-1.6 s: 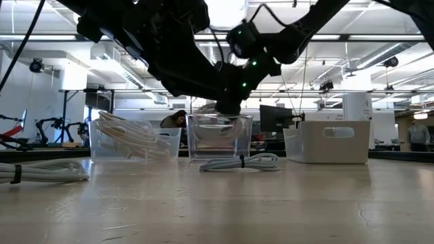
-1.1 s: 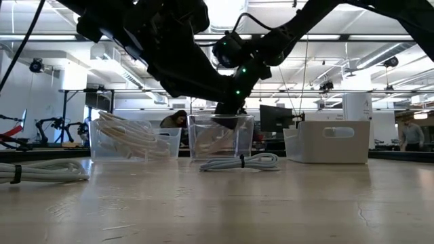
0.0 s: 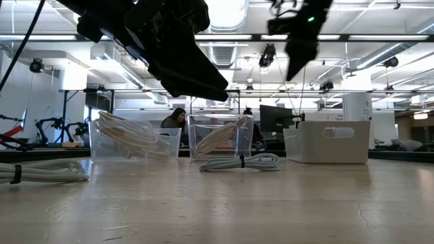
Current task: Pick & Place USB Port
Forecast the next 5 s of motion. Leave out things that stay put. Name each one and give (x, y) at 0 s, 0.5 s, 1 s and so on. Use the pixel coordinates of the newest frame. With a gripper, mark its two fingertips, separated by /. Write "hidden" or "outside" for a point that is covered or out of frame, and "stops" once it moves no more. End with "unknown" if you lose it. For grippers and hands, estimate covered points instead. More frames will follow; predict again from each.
white coiled cable: hidden hidden hidden hidden hidden hidden (411, 84) (330, 66) (302, 80) (290, 80) (277, 76)
robot's left gripper: (224, 95)/(224, 84) (224, 95)/(225, 84) (224, 96)/(227, 87) (224, 96)/(227, 87) (224, 97)/(227, 87) (224, 96)/(227, 87) (238, 75)/(243, 60) (254, 39)/(260, 15) (256, 33)/(265, 8) (254, 42)/(263, 18) (252, 50)/(262, 27)
robot's right gripper: (289, 80)/(289, 77) (358, 84)/(353, 86) outside outside outside outside (389, 95)/(388, 95) (320, 55)/(320, 55) (298, 66)/(298, 66) (285, 58)/(285, 58) (271, 52)/(271, 52)

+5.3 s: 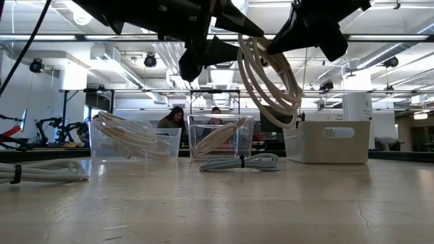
white coiled cable: (271, 81) (263, 86) (251, 82) (236, 74) (223, 86) (215, 98) (215, 98) (219, 104) (221, 114) (220, 133) (220, 138)
robot's left gripper: (249, 57)/(259, 39) (250, 57)/(251, 54) (247, 58)/(249, 55) (232, 27)/(234, 25) (221, 72)/(224, 72) (212, 89)/(214, 90) (211, 80)/(213, 80) (213, 101)/(215, 102) (221, 96)/(223, 96) (217, 100)/(224, 103) (220, 96)/(229, 98)
robot's right gripper: (269, 49)/(269, 49) (269, 49)/(269, 48) (279, 44)/(278, 40) (302, 14)/(301, 13) (306, 30)/(305, 28) (307, 32)/(306, 31) (307, 32)/(306, 31) (307, 32)/(305, 31) (306, 32)/(305, 31) (307, 34)/(306, 32) (307, 36)/(306, 34)

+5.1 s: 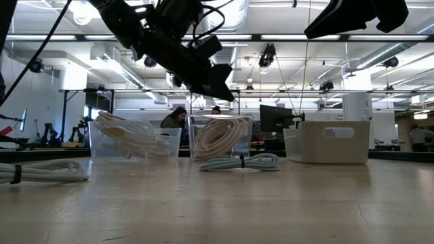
grey bundled cable: (240, 163) (240, 163) (240, 163) (236, 163) (230, 163) (224, 163) (242, 139) (276, 97) (296, 73) hidden hidden
robot's left gripper: (221, 96)/(229, 98) (233, 90)/(241, 90) (232, 76)/(239, 74) (203, 82)/(207, 79) (199, 86)/(204, 82) stops
robot's right gripper: (308, 36)/(306, 34) (312, 39)/(308, 37) (306, 49)/(302, 51) (286, 66)/(281, 70) (271, 155)/(260, 148) (243, 171)/(236, 163) (257, 164)/(256, 163) (296, 103)/(295, 103) (318, 88)/(317, 88) (320, 127)/(320, 126) (326, 152)/(326, 152)

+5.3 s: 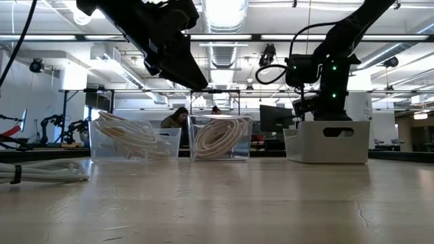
robot's right gripper: (324, 150)/(324, 149) (326, 137)/(325, 134) (323, 94)/(324, 96) (395, 83)/(387, 91) outside outside outside outside outside (339, 77)/(339, 77) (303, 68)/(303, 68)

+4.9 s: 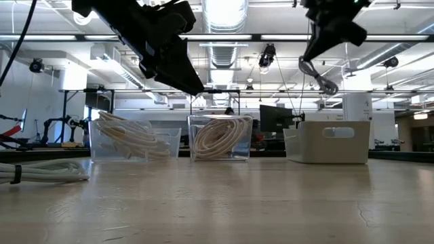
grey bundled cable: (33, 171) (33, 171) (33, 171) (33, 171) (33, 171) (33, 171) (33, 171) (33, 171) (31, 172) (54, 166) (136, 118)
robot's left gripper: (195, 90)/(200, 87) (194, 92)/(199, 89) (193, 93)/(197, 91) (193, 93)/(198, 91) (194, 92)/(200, 88) (190, 87)/(195, 76) (143, 123)/(144, 116) (101, 151)/(96, 144) (67, 168)/(58, 161) (114, 153)/(114, 152) (225, 70)/(225, 69)
robot's right gripper: (306, 59)/(306, 59) (314, 115)/(314, 115) (314, 137)/(313, 137) (314, 134)/(310, 130) (309, 92)/(309, 91) (314, 68)/(311, 74) (293, 68)/(288, 73) (290, 88)/(285, 90) (291, 89)/(286, 91) (276, 100)/(272, 102) (269, 108)/(263, 110)

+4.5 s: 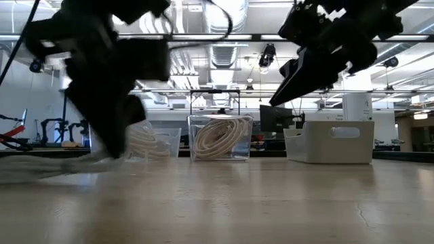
grey bundled cable: (54, 166) (136, 118) (218, 71) (246, 47) (243, 49) (248, 60) (272, 76) (319, 84) (332, 107) hidden hidden
robot's left gripper: (114, 153)/(114, 152) (225, 70)/(225, 69) (253, 28)/(254, 27) (260, 11)/(261, 10) (259, 16)/(260, 15) (255, 28)/(255, 27) (252, 33)/(254, 31) (249, 39)/(253, 36) stops
robot's right gripper: (276, 100)/(272, 102) (269, 108)/(263, 110) (274, 58)/(270, 62) (261, 30)/(257, 37) (248, 37)/(247, 42) (249, 47)/(249, 47) (265, 61)/(265, 61) (312, 70)/(312, 70) (327, 103)/(328, 103) (333, 132)/(333, 131) (331, 131)/(331, 127)

